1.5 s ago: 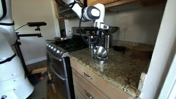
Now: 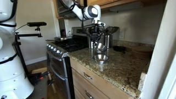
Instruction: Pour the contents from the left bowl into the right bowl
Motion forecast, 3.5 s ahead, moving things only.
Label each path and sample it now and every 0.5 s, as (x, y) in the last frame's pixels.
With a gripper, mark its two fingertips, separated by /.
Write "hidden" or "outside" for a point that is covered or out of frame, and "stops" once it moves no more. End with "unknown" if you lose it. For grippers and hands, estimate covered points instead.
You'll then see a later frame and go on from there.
small steel bowl: (101, 48) (97, 49) (95, 49) (94, 50) (92, 51) (91, 52) stops
gripper: (96, 46)/(95, 46) (94, 47)/(93, 47) (91, 47)/(91, 47) (89, 48)/(88, 48) (88, 49)/(87, 49) (88, 50)/(86, 49) (89, 49)/(84, 49) (89, 49)/(84, 48)

